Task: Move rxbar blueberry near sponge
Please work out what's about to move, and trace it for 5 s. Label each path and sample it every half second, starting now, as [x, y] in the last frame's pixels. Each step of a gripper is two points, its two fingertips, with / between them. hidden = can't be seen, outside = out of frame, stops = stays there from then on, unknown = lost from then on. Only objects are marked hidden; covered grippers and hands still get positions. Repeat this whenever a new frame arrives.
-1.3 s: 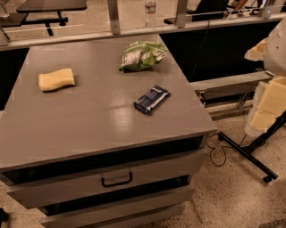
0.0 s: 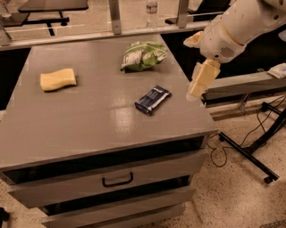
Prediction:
dark blue rxbar blueberry: [152, 100] [152, 100] [152, 100] [152, 101] [151, 102] [150, 97] [146, 86] [123, 64] [99, 53] [79, 52] [67, 59]
robot gripper with yellow fingers: [190, 98]/[184, 43] [174, 99]/[163, 51] [166, 105]/[152, 61] [161, 107]/[151, 75] [156, 108]/[149, 88] [154, 104]/[148, 86] [150, 92]/[145, 78] [125, 69]/[123, 55] [99, 58]/[99, 45] [77, 57]/[79, 45] [64, 63]/[67, 52]

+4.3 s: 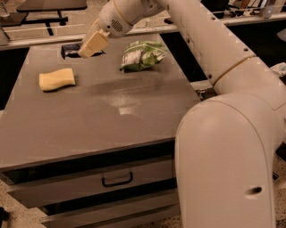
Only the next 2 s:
dark blue rxbar blueberry: [83, 50] [71, 57] [59, 63] [57, 71] [56, 77]
robot gripper with yellow fingers: [81, 55]/[83, 43] [68, 61]/[71, 50] [55, 67]/[59, 57] [59, 74]/[64, 56] [75, 79]/[85, 40]

